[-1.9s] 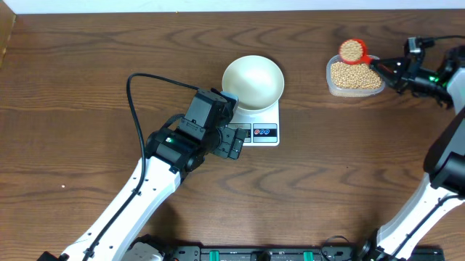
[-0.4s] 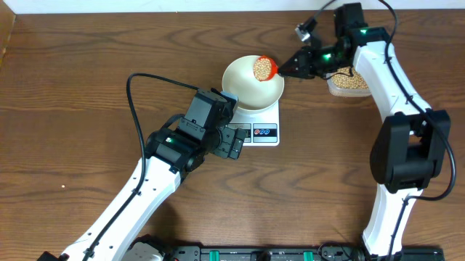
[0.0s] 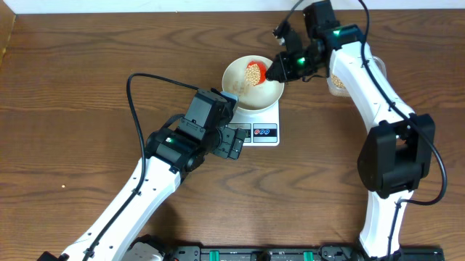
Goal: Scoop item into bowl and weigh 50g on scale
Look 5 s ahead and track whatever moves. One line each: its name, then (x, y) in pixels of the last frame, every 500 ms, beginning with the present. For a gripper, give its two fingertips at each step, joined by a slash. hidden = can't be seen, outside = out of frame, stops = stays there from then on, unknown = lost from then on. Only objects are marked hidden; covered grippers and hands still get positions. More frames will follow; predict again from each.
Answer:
red measuring scoop: (259, 73) (256, 65) hidden (276, 45) (323, 48) (369, 52) hidden hidden hidden hidden (352, 74)
robot's right gripper: (267, 75)/(267, 75) (262, 74)/(262, 74) (261, 75)/(261, 75) (284, 52)/(284, 52) (344, 46)/(344, 46) (381, 56)/(381, 56) (380, 64)/(380, 64) (372, 72)/(372, 72) (370, 78)/(370, 78) (351, 77)/(351, 77) (352, 78)/(352, 78)

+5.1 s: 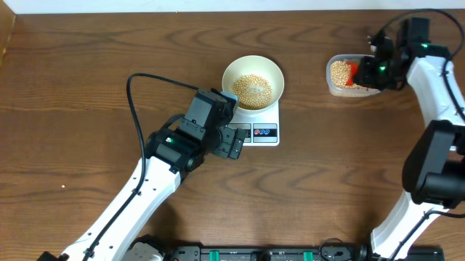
red measuring scoop: (352, 74) (349, 74) (352, 74) (362, 73) (367, 67) (361, 60) (336, 57) (302, 57) (273, 61) (263, 67) (262, 73)
robot's right gripper: (355, 79)/(355, 79) (355, 81)/(355, 81) (356, 82)/(356, 82) (374, 79)/(374, 79) (382, 76)/(382, 76) (378, 70)/(378, 70) (349, 68)/(349, 68) (313, 59)/(313, 59) (287, 68)/(287, 68) (271, 74)/(271, 74) (272, 75)/(272, 75)

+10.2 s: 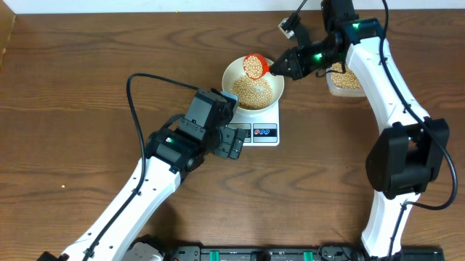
red measuring scoop: (259, 67) (259, 67) (262, 62) (288, 52) (343, 49) (375, 60) (376, 65) hidden hidden (317, 12) (301, 20)
robot's right gripper: (271, 70)/(271, 70) (271, 70)/(271, 70) (271, 68)/(271, 68) (297, 54)/(297, 54) (362, 54)/(362, 54) (386, 67)/(386, 67) (382, 71)/(382, 71) (377, 69)/(377, 69) (368, 63)/(368, 63) (332, 22)/(332, 22) (288, 35)/(288, 35)

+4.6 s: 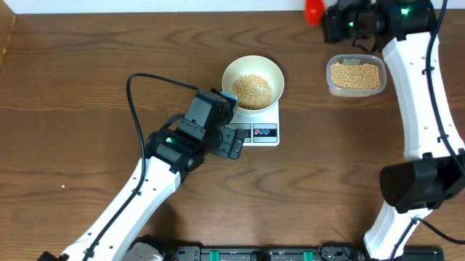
red measuring scoop: (317, 12) (297, 22) (278, 33) (265, 42) (277, 40) (281, 46) (281, 42) (288, 28) (277, 45) (267, 61) (259, 71)
robot's right gripper: (319, 22)/(319, 22) (283, 39)/(283, 39) (275, 50)/(275, 50) (276, 48)/(276, 48) (290, 47)/(290, 47) (294, 53)/(294, 53) (294, 48)/(294, 48) (300, 36)/(300, 36) (296, 45)/(296, 45) (273, 71)/(273, 71) (270, 75)/(270, 75)

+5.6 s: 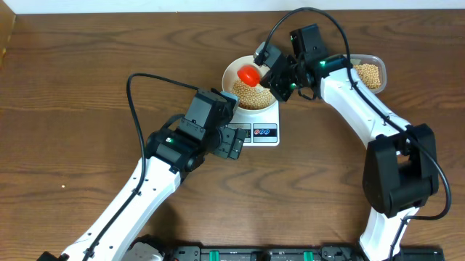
red measuring scoop: (252, 77) (252, 79) (250, 84) (248, 91) (254, 87) (269, 75) (317, 66) (372, 67) hidden hidden (282, 44)
robot's right gripper: (262, 82)/(262, 82) (263, 84)/(263, 84) (255, 96)/(255, 96) (255, 101)/(255, 101) (260, 97)/(260, 97) (275, 81)/(275, 81) (332, 75)/(332, 75) (376, 76)/(376, 76) (374, 68)/(374, 68) (344, 55)/(344, 55) (284, 63)/(284, 63)

